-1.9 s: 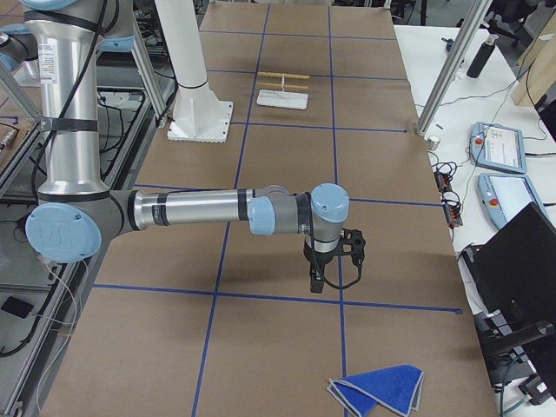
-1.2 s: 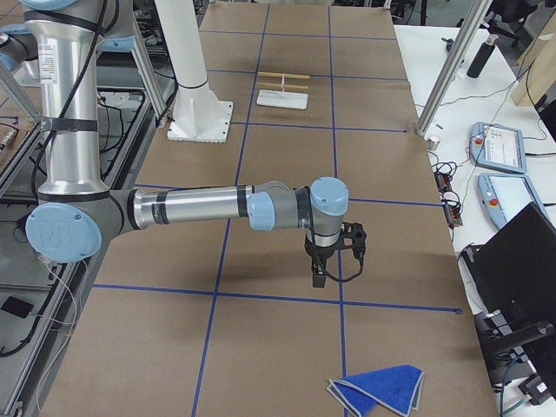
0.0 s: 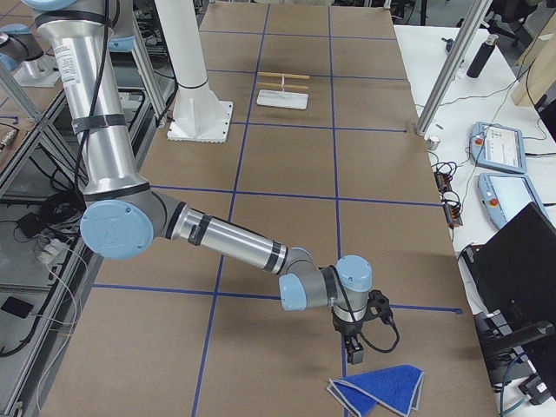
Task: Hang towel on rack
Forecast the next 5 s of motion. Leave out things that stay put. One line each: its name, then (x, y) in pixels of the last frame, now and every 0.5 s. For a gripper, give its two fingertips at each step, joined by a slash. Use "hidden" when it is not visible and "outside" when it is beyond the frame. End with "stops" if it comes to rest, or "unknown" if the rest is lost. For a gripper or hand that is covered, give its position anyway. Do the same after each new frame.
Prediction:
blue towel: (380, 389) (380, 389) (380, 389) (380, 389) (380, 390) (381, 390) (381, 391) (386, 388) (392, 385) (398, 381) (399, 340)
robot's right gripper: (339, 331)/(351, 361) (343, 353)/(356, 383) (339, 362)/(350, 391) (334, 370)/(344, 396) (336, 380)/(342, 395) (339, 382)/(344, 398) (339, 386)/(343, 398) (339, 393)/(340, 395) (343, 392)/(344, 392) (359, 376)/(360, 377) (387, 327)/(388, 327)

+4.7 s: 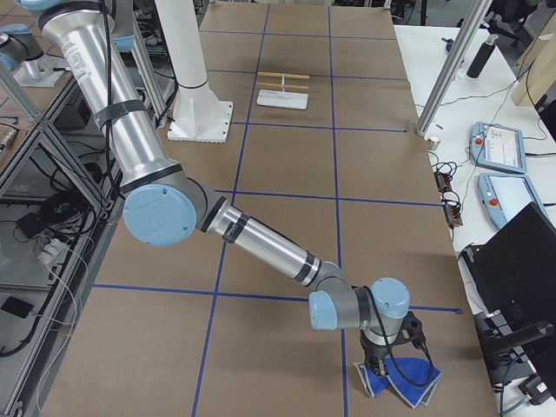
blue towel: (400, 380) (398, 319) (396, 259) (381, 193) (358, 138) (339, 104) (323, 75) (316, 63) (311, 56) stops
robot's left gripper: outside outside outside outside outside (339, 15)/(341, 15) (335, 29)/(340, 27) (326, 43)/(332, 40) (319, 50)/(325, 48) (318, 54)/(322, 53) (318, 54)/(322, 53)
robot's right gripper: (368, 365)/(368, 366) (394, 301)/(394, 302) (390, 218)/(390, 219) (365, 141)/(366, 142) (344, 92)/(344, 93) (326, 64)/(326, 64) (311, 47)/(311, 47) (305, 37)/(305, 37) (303, 30)/(304, 31) (302, 31)/(302, 32) (300, 35)/(300, 35)

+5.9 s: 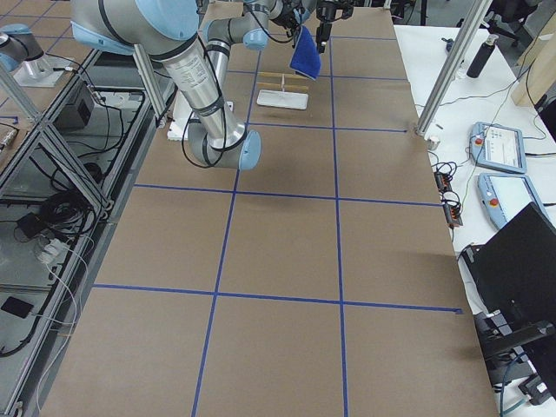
robot's left gripper: (319, 55)/(322, 54) (319, 56)/(321, 55) (319, 55)/(319, 55) (319, 55)/(320, 54) (316, 51)/(321, 49) (313, 51)/(319, 48) (311, 54)/(315, 52) (312, 54)/(312, 54) (312, 54)/(312, 54) (312, 51)/(312, 51) (311, 49)/(311, 49)
robot's right gripper: (299, 29)/(299, 29) (299, 30)/(299, 31) (299, 31)/(299, 32) (297, 31)/(297, 31) (298, 31)/(298, 32) (301, 33)/(301, 33) (302, 33)/(302, 33) (302, 34)/(302, 34) (300, 34)/(300, 36) (288, 35)/(290, 52) (293, 59)/(294, 78)

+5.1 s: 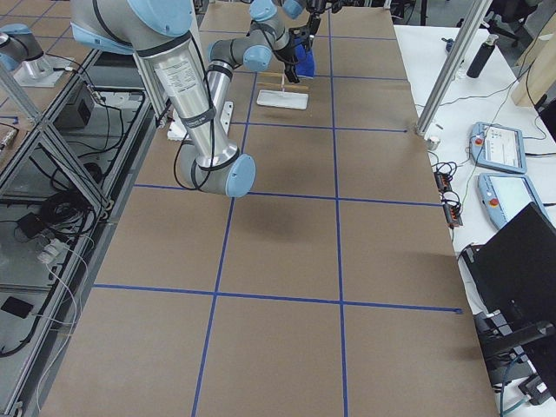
blue towel: (303, 61) (292, 64) (281, 68) (284, 73) (290, 76) (295, 78) (296, 82) stops
robot's left gripper: (310, 48)/(310, 48) (303, 50)/(303, 50) (290, 63)/(290, 63) (292, 68)/(292, 68) (300, 70)/(300, 70) (304, 72)/(304, 72) (303, 73)/(303, 73) (309, 67)/(308, 67) (330, 56)/(329, 57) (344, 40)/(341, 46) (345, 13)/(339, 21)
robot's right gripper: (296, 64)/(297, 83) (319, 105)/(321, 121) (337, 128)/(342, 143) (349, 143)/(357, 158) (352, 148)/(361, 163) (353, 148)/(361, 163) (353, 148)/(362, 163) (356, 147)/(364, 163) (363, 154)/(371, 171) (371, 189)/(382, 209) (359, 236)/(370, 260)

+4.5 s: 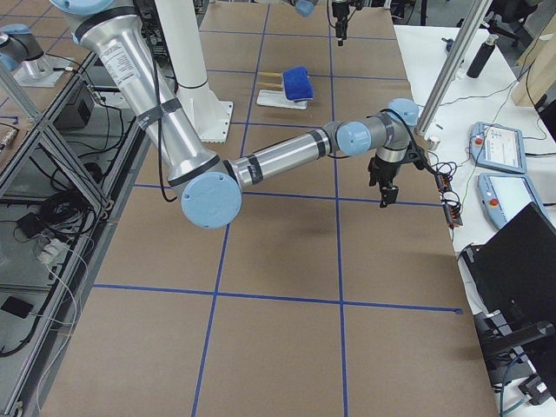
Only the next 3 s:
robot's left gripper: (345, 39)/(341, 45) (344, 11)/(339, 20) outside/(321, 0) outside outside stops
robot's right gripper: (371, 192)/(382, 212) (358, 239)/(369, 264) (336, 273)/(349, 300) (338, 270)/(350, 298) (340, 257)/(349, 284) (334, 256)/(343, 283) (332, 254)/(339, 282)

